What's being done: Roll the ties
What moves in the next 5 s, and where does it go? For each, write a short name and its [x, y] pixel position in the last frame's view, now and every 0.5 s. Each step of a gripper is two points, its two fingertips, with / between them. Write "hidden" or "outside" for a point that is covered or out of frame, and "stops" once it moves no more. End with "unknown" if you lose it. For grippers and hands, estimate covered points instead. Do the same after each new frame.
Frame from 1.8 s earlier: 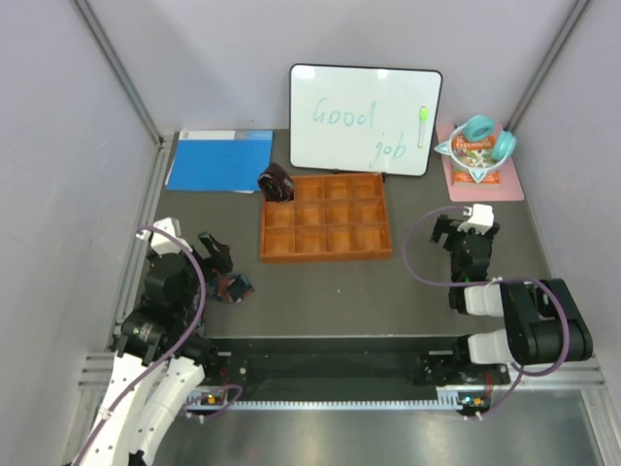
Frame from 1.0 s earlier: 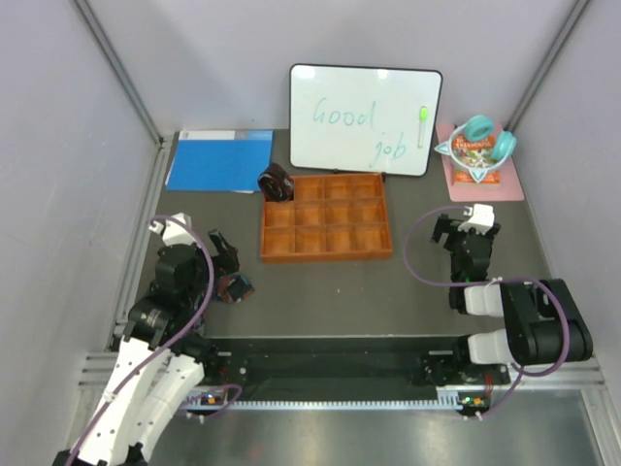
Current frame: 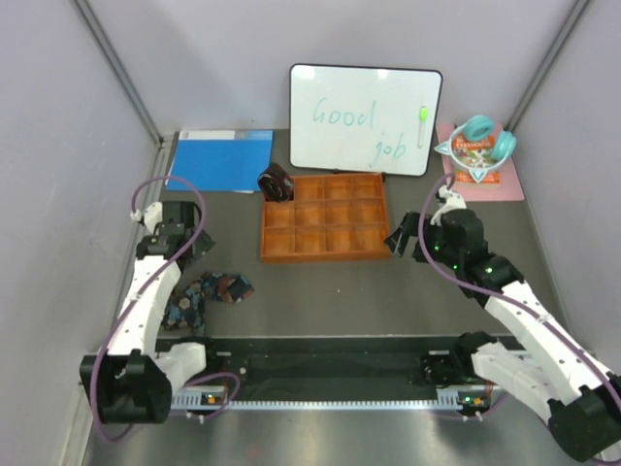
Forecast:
dark floral tie: [201, 295] [201, 295] [201, 295] [208, 295] [231, 293] [276, 289] [281, 288] stops
robot's left gripper: [179, 269]/[202, 248] [194, 286]/[214, 266] [201, 294]/[218, 274] [206, 291]/[207, 291] [255, 275]/[255, 275] [303, 272]/[312, 264] [273, 260]/[288, 253] [237, 296]/[257, 285] [234, 289]/[253, 280] [241, 286]/[261, 278] [241, 285]/[260, 277]
robot's right gripper: [387, 239]/[416, 243] [377, 258]/[406, 260] [379, 260]/[409, 262] [381, 263]/[411, 265] [375, 269]/[405, 270] [356, 291]/[385, 288] [358, 291]/[388, 288] [333, 301]/[363, 293] [297, 306]/[325, 300] [274, 311]/[293, 309] [281, 310]/[281, 310]

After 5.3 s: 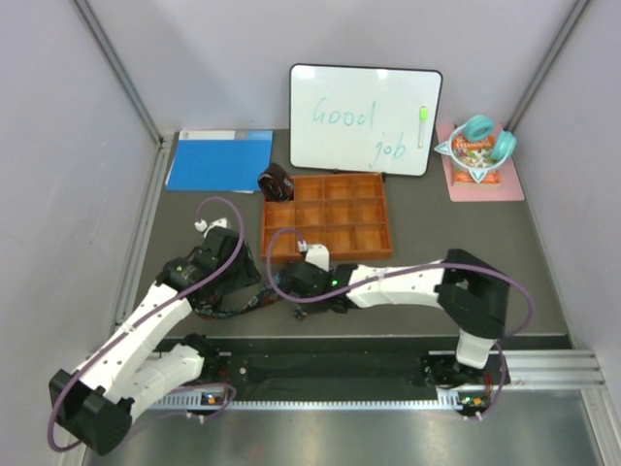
dark floral tie: [284, 288] [288, 288] [288, 288] [288, 288] [288, 289] [289, 291] [293, 293] [299, 294] [299, 294] [299, 294] [303, 297]
robot's right gripper: [307, 304]/[307, 304] [348, 283]/[348, 283] [337, 298]/[365, 294] [321, 294]/[348, 295] [323, 292]/[327, 292] [323, 291]/[323, 291] [372, 288]/[373, 288] [334, 306]/[364, 297] [293, 307]/[317, 303] [301, 307]/[304, 306] [341, 303]/[341, 303]

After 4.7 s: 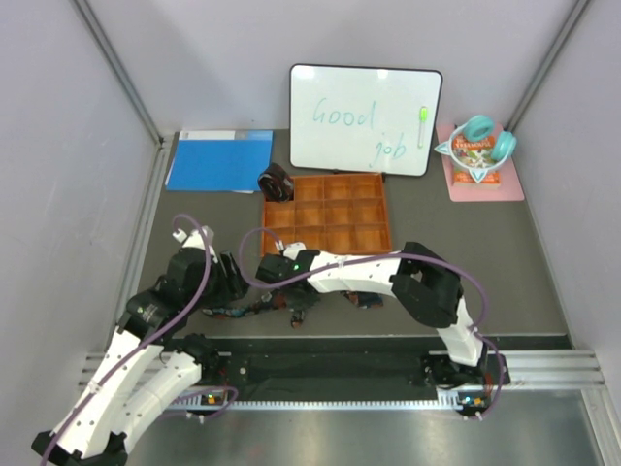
dark floral tie: [299, 294] [306, 298] [309, 294] [311, 291] [312, 290] [312, 290] [311, 290] [312, 286] [316, 270] [318, 246] [319, 236]
robot's left gripper: [230, 288]/[250, 283] [232, 290]/[252, 284] [237, 294]/[256, 288] [234, 293]/[254, 288] [234, 293]/[253, 288] [234, 293]/[253, 288] [233, 292]/[252, 287] [232, 293]/[252, 288] [234, 289]/[253, 284] [258, 275]/[275, 272] [298, 251]/[320, 254]
robot's right gripper: [303, 306]/[303, 306] [364, 296]/[364, 296] [382, 273]/[383, 272] [360, 295]/[388, 276] [355, 281]/[388, 273] [359, 272]/[389, 278] [360, 282]/[385, 288] [370, 291]/[370, 291] [366, 187]/[366, 187] [356, 154]/[356, 154] [328, 151]/[328, 151]

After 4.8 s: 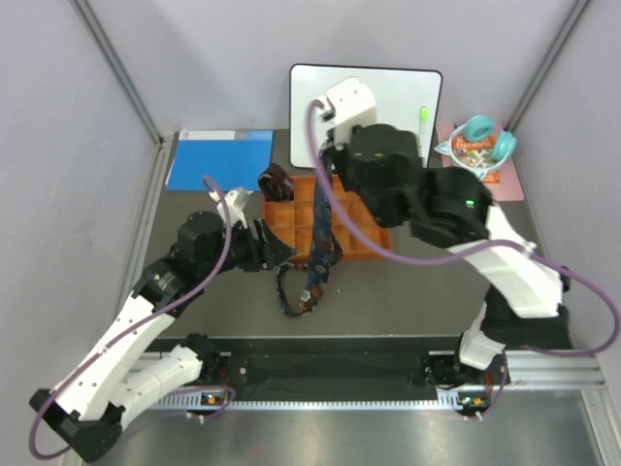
dark floral tie: [319, 236] [320, 237] [323, 238] [333, 233] [358, 208] [396, 202] [422, 216] [405, 226] [404, 219] [400, 218] [405, 227]
robot's left gripper: [279, 253]/[296, 252] [318, 252]/[346, 262] [324, 235]/[356, 240] [323, 233]/[328, 232] [288, 246]/[297, 246] [272, 255]/[282, 255] [262, 269]/[282, 267] [324, 293]/[348, 303] [346, 302]/[370, 314] [338, 295]/[351, 301] [337, 291]/[337, 291]
robot's right gripper: [343, 145]/[343, 145] [322, 158]/[322, 158] [334, 163]/[334, 163] [351, 170]/[351, 170] [404, 152]/[404, 152] [474, 144]/[474, 144] [469, 147]/[469, 147] [430, 159]/[430, 159] [424, 150]/[424, 150] [416, 156]/[416, 156] [433, 157]/[433, 157]

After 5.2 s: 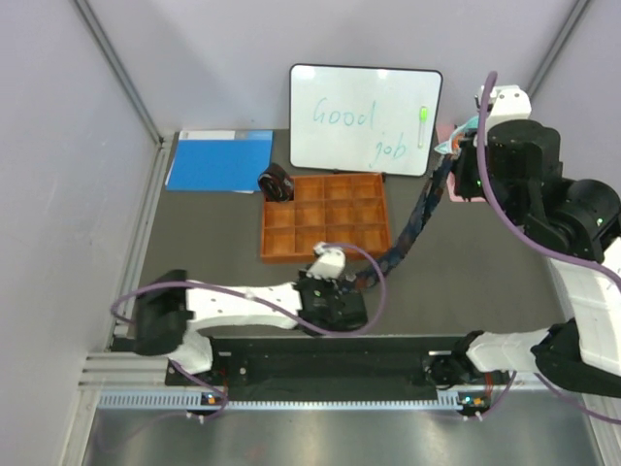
dark floral tie: [410, 235] [378, 277] [358, 299] [347, 303] [344, 303] [344, 303] [344, 303] [344, 302] [344, 288] stops
robot's left gripper: [304, 283]/[304, 283] [267, 301]/[267, 301] [258, 308]/[258, 308] [276, 303]/[309, 311] [348, 314]/[356, 318] [363, 316]/[366, 317] [339, 339]/[340, 340] [325, 328]/[325, 328] [302, 300]/[302, 300] [294, 272]/[295, 272] [280, 278]/[282, 278]
robot's right gripper: [457, 162]/[457, 162] [460, 214]/[460, 214] [441, 268]/[441, 268] [427, 271]/[427, 271] [413, 280]/[449, 282] [417, 249]/[441, 254] [407, 306]/[407, 306] [397, 297]/[397, 297] [383, 269]/[383, 269] [371, 252]/[371, 252] [364, 246]/[364, 246]

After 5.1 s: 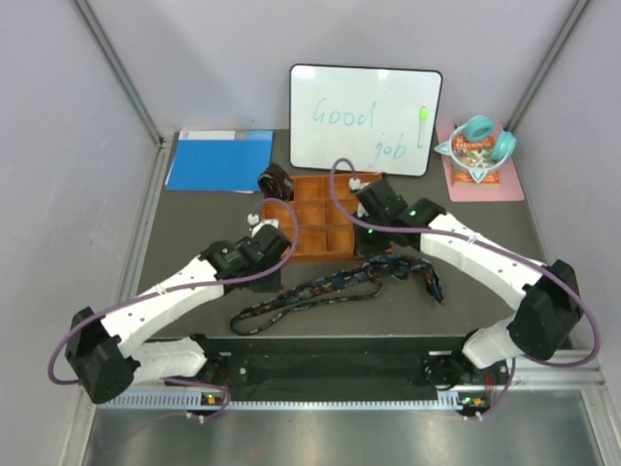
robot's left gripper: [275, 287]/[277, 287] [265, 315]/[266, 315] [260, 300]/[262, 300] [259, 284]/[260, 284] [247, 267]/[263, 264] [273, 308]/[290, 309] [260, 316]/[280, 317] [255, 325]/[275, 326] [253, 328]/[273, 328] [260, 319]/[280, 321] [266, 315]/[281, 319]
robot's right gripper: [355, 254]/[355, 254] [326, 288]/[326, 288] [320, 279]/[320, 279] [325, 285]/[325, 285] [350, 241]/[366, 241] [392, 259]/[415, 263] [419, 275]/[443, 284] [428, 281]/[443, 287] [431, 286]/[434, 287] [427, 285]/[428, 286] [425, 285]/[426, 286]

